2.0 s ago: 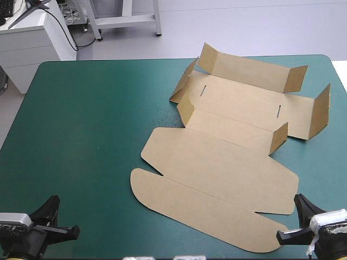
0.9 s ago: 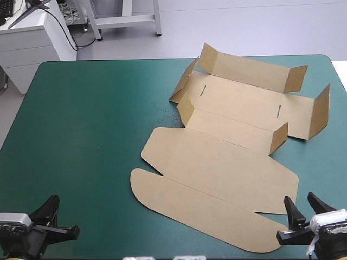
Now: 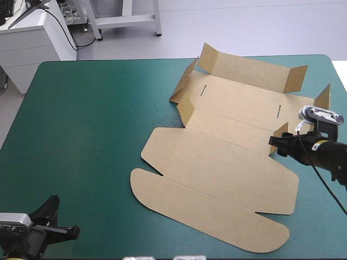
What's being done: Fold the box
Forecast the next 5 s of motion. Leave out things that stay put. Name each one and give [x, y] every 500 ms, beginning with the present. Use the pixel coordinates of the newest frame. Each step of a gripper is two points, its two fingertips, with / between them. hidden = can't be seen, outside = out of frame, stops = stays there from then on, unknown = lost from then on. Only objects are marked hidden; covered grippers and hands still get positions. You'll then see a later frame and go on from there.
brown cardboard box: [232, 149] [232, 149] [232, 149] [218, 152] [192, 162] [179, 170] [177, 168] stops
left gripper: [53, 196]/[57, 196] [53, 196]/[57, 196] [53, 196]/[57, 196] [53, 196]/[57, 196] [53, 196]/[57, 196] [53, 196]/[57, 196] [53, 196]/[57, 196] [51, 196]/[59, 196] [45, 196]/[64, 196] [42, 196]/[70, 196] [42, 186]/[73, 186]
right gripper: [280, 152]/[301, 146] [280, 134]/[293, 136] [278, 143]/[281, 144] [255, 131]/[257, 131] [216, 122]/[218, 120] [193, 124]/[194, 120] [184, 124]/[184, 119] [183, 123]/[188, 113] [195, 114]/[208, 110] [207, 119]/[225, 116] [228, 144]/[250, 138]

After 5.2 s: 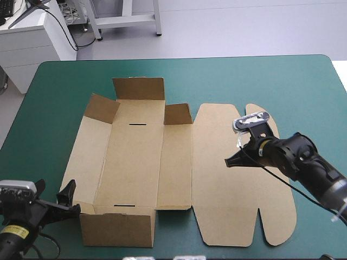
brown cardboard box: [177, 166] [177, 166] [177, 166] [178, 166] [179, 166] [176, 162] [176, 158] [190, 165] [192, 172] [199, 171] [199, 172]
left gripper: [42, 180]/[73, 180] [65, 169]/[83, 166] [77, 171]/[88, 167] [83, 176]/[92, 173] [91, 178]/[95, 178] [87, 167]/[90, 167] [85, 155]/[88, 154] [102, 137]/[105, 138] [126, 126]/[129, 128] [142, 111]/[145, 113] [149, 104]/[151, 107]
right gripper: [237, 156]/[261, 149] [254, 167]/[281, 160] [260, 166]/[288, 159] [260, 164]/[288, 158] [260, 163]/[288, 157] [262, 177]/[289, 169] [264, 190]/[290, 181] [264, 194]/[290, 183] [265, 198]/[292, 187] [263, 201]/[290, 190] [266, 198]/[293, 188]

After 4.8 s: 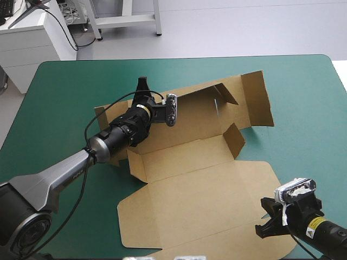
brown cardboard box: [199, 171] [199, 174] [198, 175] [197, 176] [196, 177] [201, 180] stops
left gripper: [147, 104]/[150, 107] [151, 104]/[153, 108] [154, 104]/[156, 107] [156, 103]/[158, 107] [159, 103]/[160, 107] [166, 110]/[167, 114] [166, 113]/[166, 117] [167, 118]/[168, 121] stops
right gripper: [263, 200]/[290, 190] [272, 195]/[299, 185] [276, 193]/[303, 185] [280, 191]/[307, 184] [284, 189]/[312, 184] [285, 190]/[312, 185] [285, 190]/[312, 185] [283, 190]/[311, 185] [276, 184]/[304, 181] [289, 142]/[304, 141] [270, 111]/[275, 110]

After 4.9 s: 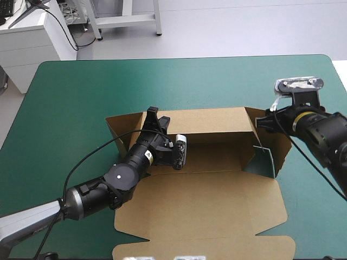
brown cardboard box: [201, 183] [201, 183] [201, 183] [201, 183] [199, 184] [199, 185] [197, 184] [194, 184] [193, 183] [197, 180] [201, 175]
left gripper: [167, 118]/[168, 121] [167, 118]/[168, 121] [167, 118]/[168, 121] [167, 118]/[168, 121] [168, 117]/[168, 121] [169, 117]/[169, 121] [167, 116]/[168, 120] [165, 115]/[166, 119] [166, 115]/[166, 120] [175, 117]/[172, 130] [183, 120]/[179, 138]
right gripper: [269, 112]/[275, 111] [274, 103]/[277, 104] [268, 108]/[271, 110] [273, 106]/[274, 109] [264, 138]/[265, 141] [248, 154]/[249, 157] [243, 151]/[246, 152] [238, 148]/[243, 147] [235, 143]/[241, 141] [236, 136]/[242, 134] [238, 128]/[243, 126]

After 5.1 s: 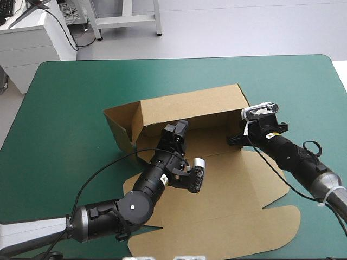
brown cardboard box: [204, 173] [202, 172] [199, 174] [197, 178] [194, 182] [195, 185] [199, 187] stops
left gripper: [184, 121]/[179, 140] [157, 118]/[158, 141] [128, 115]/[133, 139] [97, 112]/[102, 132] [65, 108]/[71, 125] [52, 107]/[59, 122] stops
right gripper: [239, 125]/[244, 123] [238, 124]/[243, 122] [239, 125]/[244, 123] [240, 130]/[245, 129] [242, 136]/[247, 134] [238, 136]/[247, 135] [230, 134]/[245, 133] [232, 131]/[249, 129] [236, 128]/[254, 125] [229, 133]/[251, 130] [225, 142]/[247, 137]

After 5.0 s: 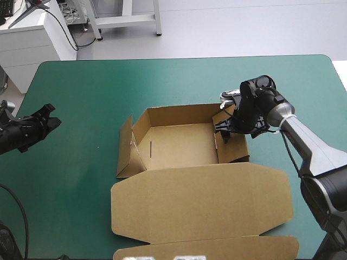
brown cardboard box: [201, 188] [198, 189] [216, 180] [208, 163] [200, 156] [192, 155] [194, 154] [196, 153] [193, 157] [192, 159] [192, 161]
left gripper: [52, 106]/[60, 121] [52, 106]/[60, 121] [54, 108]/[60, 122] [57, 115]/[60, 125] [72, 118]/[73, 126] [93, 119]/[94, 124] [111, 112]/[111, 116] [126, 105]/[126, 109] [133, 109]/[134, 113] [142, 111]/[143, 115] [149, 116]/[151, 119]
right gripper: [225, 142]/[248, 137] [232, 143]/[241, 141] [248, 128]/[253, 127] [251, 108]/[257, 106] [245, 100]/[251, 98] [234, 99]/[239, 97] [236, 98]/[241, 96] [239, 97]/[245, 96] [234, 100]/[240, 99] [231, 102]/[236, 101] [227, 106]/[233, 104]

